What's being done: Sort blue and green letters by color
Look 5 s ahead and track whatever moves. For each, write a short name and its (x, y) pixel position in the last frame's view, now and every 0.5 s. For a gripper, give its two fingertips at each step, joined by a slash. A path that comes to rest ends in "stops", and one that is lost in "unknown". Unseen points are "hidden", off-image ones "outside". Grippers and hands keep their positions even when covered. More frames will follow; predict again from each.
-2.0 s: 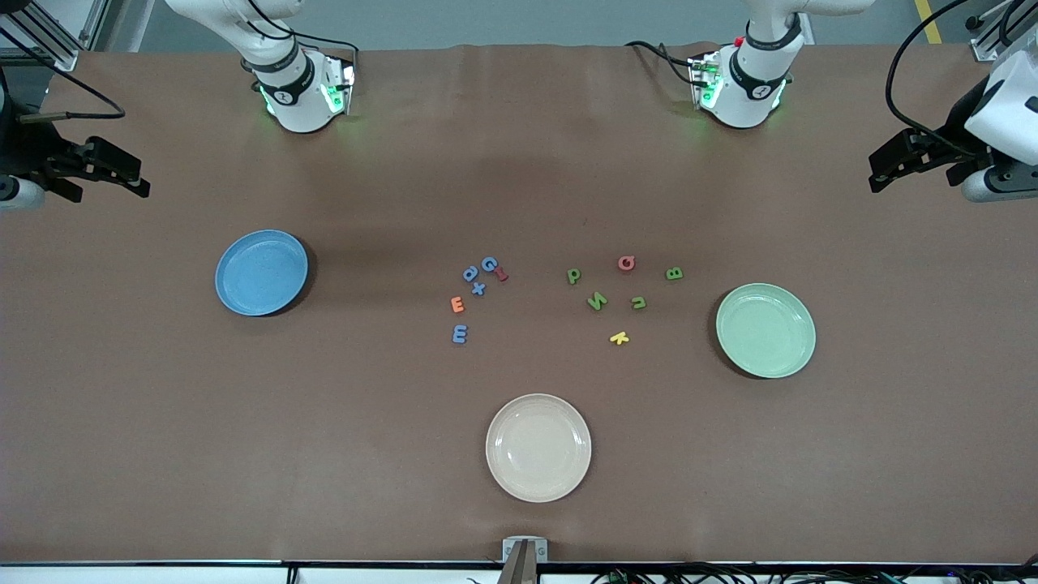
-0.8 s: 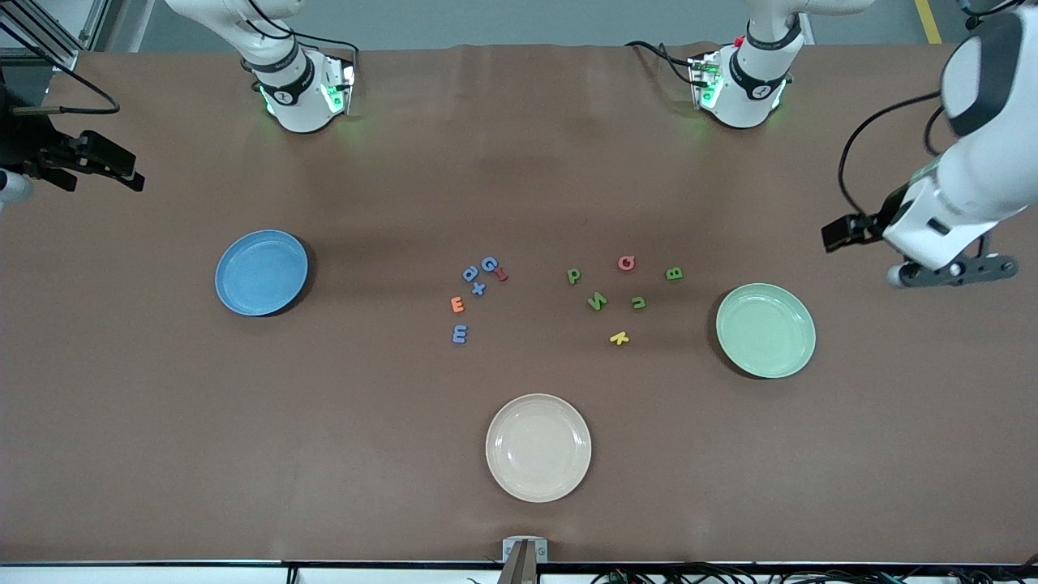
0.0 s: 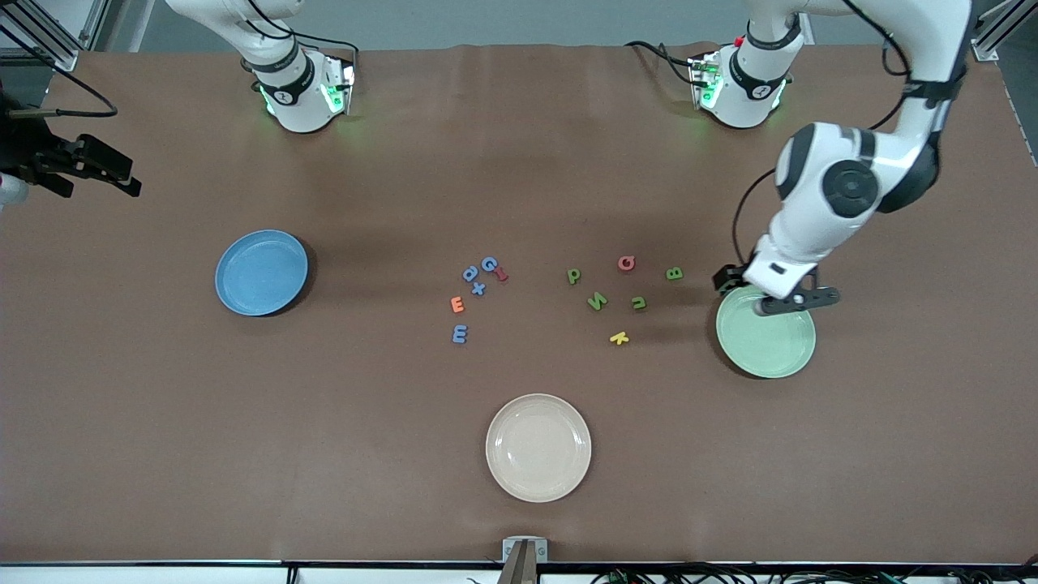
green letter B: (673, 273) hidden hidden hidden hidden hidden hidden hidden hidden hidden (782, 350)
robot's left gripper: (724, 293)/(769, 286) (664, 282)/(700, 272) (658, 277)/(688, 268) (658, 279)/(683, 271) (660, 278)/(683, 270) (668, 281)/(682, 276) (712, 311)/(727, 304) (777, 336)/(792, 330) (751, 347)/(782, 334) (683, 347)/(722, 327) (626, 373)/(658, 348)
robot's right gripper: (76, 192)/(138, 191) (76, 192)/(139, 191) (107, 228)/(165, 227) (186, 258)/(241, 259) (339, 285)/(388, 288) (432, 303)/(468, 307) (447, 312)/(480, 315) (443, 325)/(474, 327) (447, 332)/(473, 334) (450, 334)/(469, 336) (448, 339)/(460, 340)

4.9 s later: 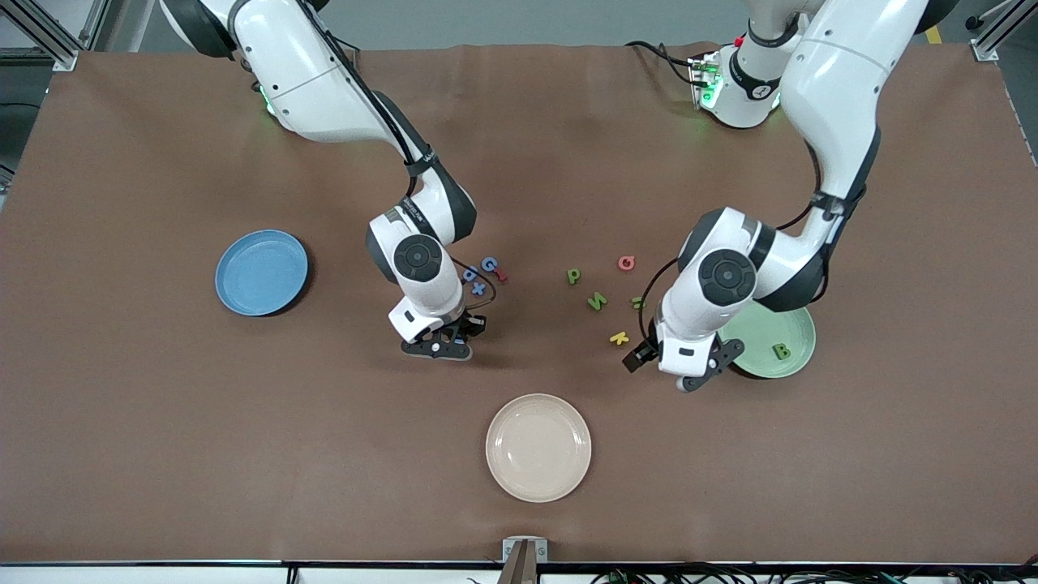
robot's left gripper: (635, 364)/(669, 338) (603, 379)/(631, 354) (584, 326)/(609, 300) (588, 309)/(610, 283) (591, 305)/(603, 291) (625, 320)/(635, 308) (733, 344)/(745, 334) (763, 345)/(775, 335) (742, 349)/(775, 325) (708, 338)/(741, 314) (674, 326)/(702, 303)
robot's right gripper: (453, 336)/(464, 337) (404, 344)/(417, 345) (314, 306)/(327, 304) (267, 264)/(279, 262) (268, 263)/(292, 259) (267, 264)/(308, 259) (360, 248)/(403, 249) (409, 241)/(446, 249) (442, 255)/(479, 269) (471, 280)/(501, 288) (473, 295)/(497, 300)

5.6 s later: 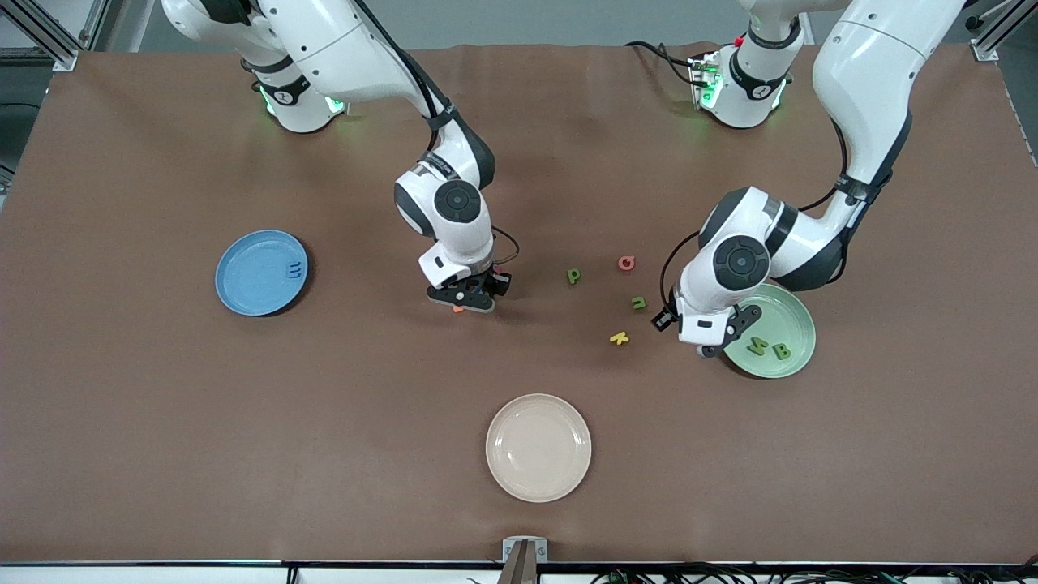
robot's left gripper: (662, 321)/(684, 302) (651, 320)/(672, 301) (640, 317)/(661, 298) (629, 316)/(650, 297) (620, 323)/(638, 304) (620, 337)/(640, 318) (613, 342)/(637, 321) (610, 345)/(632, 325) (612, 344)/(625, 332) (629, 345)/(640, 335) (704, 357)/(716, 348)
robot's right gripper: (468, 292)/(492, 297) (466, 290)/(490, 295) (471, 290)/(487, 293) (464, 291)/(475, 293) (389, 292)/(401, 292) (309, 270)/(321, 269) (251, 266)/(264, 264) (230, 267)/(267, 259) (287, 262)/(330, 259) (375, 247)/(416, 259) (451, 254)/(484, 275)

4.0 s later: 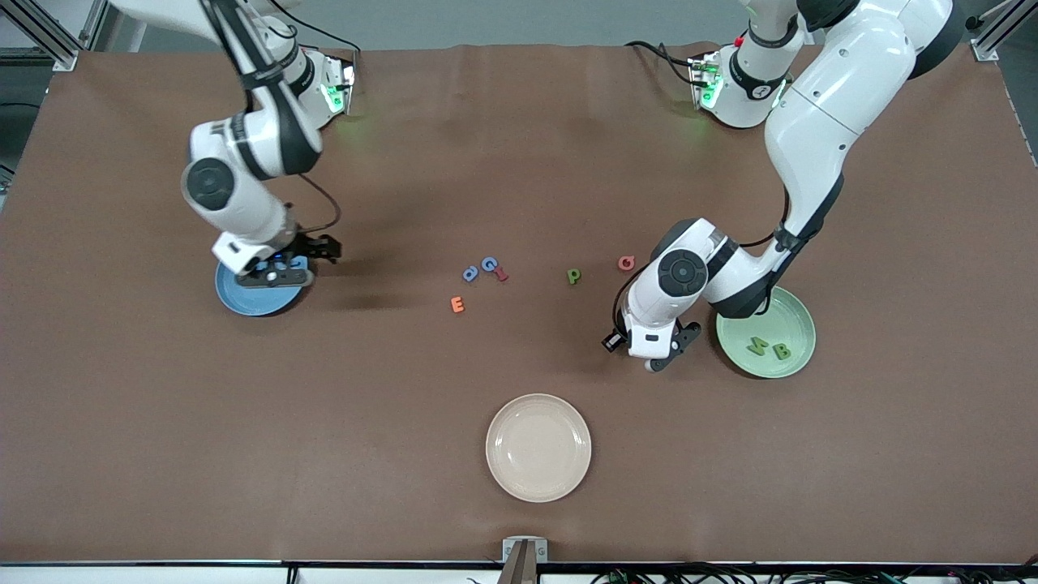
blue lowercase letter g: (469, 273) (469, 273) (469, 273) (469, 273) hidden hidden hidden hidden hidden (268, 251) (273, 258)
robot's left gripper: (613, 344)/(625, 333) (631, 346)/(642, 335) (709, 358)/(721, 349) (773, 363)/(787, 356) (769, 344)/(783, 337) (771, 330)/(785, 323) (741, 330)/(754, 323) (670, 319)/(683, 311) (630, 320)/(645, 309) (627, 324)/(653, 303) (630, 313)/(648, 299)
robot's right gripper: (293, 261)/(336, 260) (380, 246)/(420, 260) (452, 255)/(485, 277) (453, 265)/(479, 286) (454, 266)/(478, 286) (464, 271)/(477, 282) (457, 272)/(465, 279) (372, 269)/(383, 274) (290, 253)/(303, 254) (260, 243)/(273, 243) (233, 243)/(270, 242)

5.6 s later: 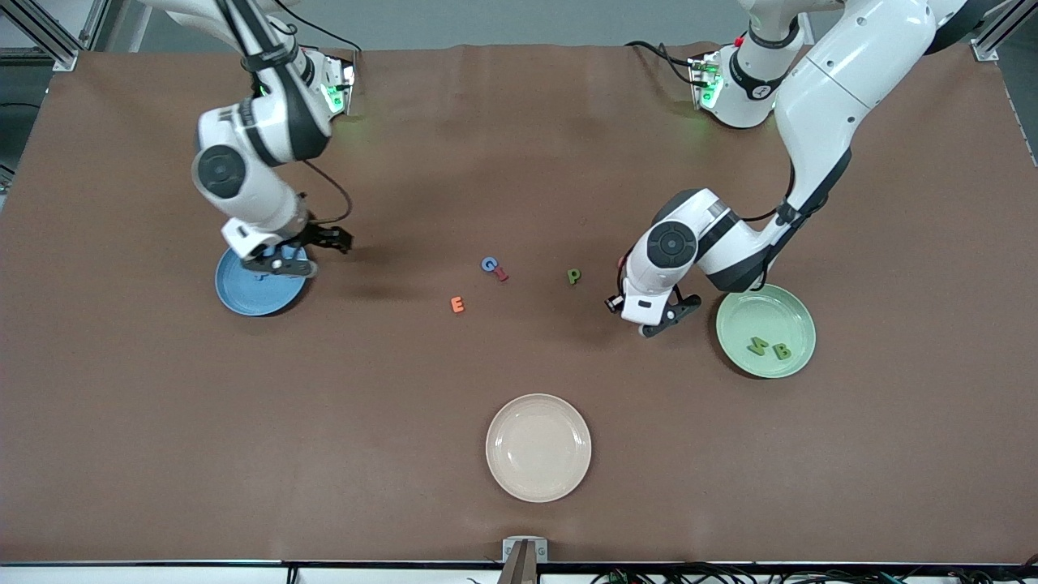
robot's left gripper: (620, 306)/(640, 294) (626, 300)/(645, 288) (633, 307)/(652, 297) (640, 309)/(650, 303) (693, 322)/(704, 315) (751, 326)/(763, 320) (718, 322)/(756, 304) (623, 288)/(658, 268) (577, 264)/(608, 245) (575, 260)/(599, 246) (567, 267)/(590, 253)
robot's right gripper: (299, 246)/(341, 249) (389, 242)/(426, 255) (418, 253)/(447, 277) (460, 249)/(477, 281) (476, 249)/(488, 279) (482, 254)/(491, 278) (487, 258)/(494, 276) (488, 262)/(494, 275) (460, 263)/(469, 275) (379, 271)/(392, 281) (275, 261)/(291, 267)

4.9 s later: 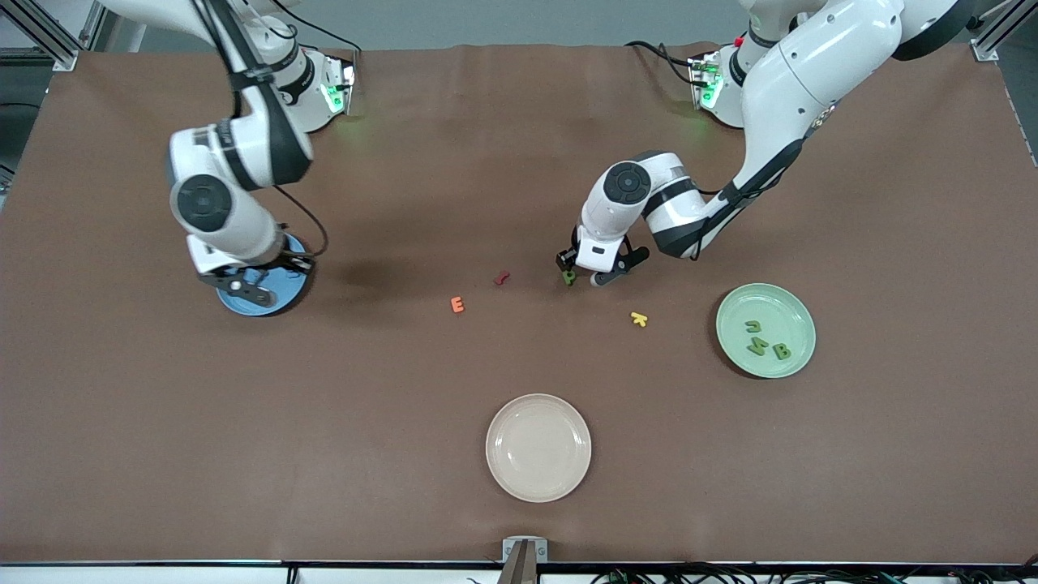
green letter p: (569, 277) (569, 279) (571, 281) hidden hidden hidden hidden hidden (761, 313) stops
robot's left gripper: (568, 267)/(591, 253) (565, 272)/(588, 258) (561, 279)/(584, 264) (555, 289)/(577, 275) (561, 291)/(572, 284) (608, 316)/(620, 308) (718, 320)/(731, 312) (758, 309)/(771, 302) (779, 335)/(815, 316) (856, 354)/(913, 334) (881, 314)/(949, 301)
robot's right gripper: (286, 262)/(302, 269) (247, 257)/(262, 262) (234, 257)/(251, 261) (218, 255)/(259, 265) (191, 255)/(240, 264) (131, 260)/(190, 261) (97, 276)/(156, 278) (83, 285)/(143, 288) (85, 273)/(145, 275) (94, 239)/(155, 240) (82, 223)/(144, 224)

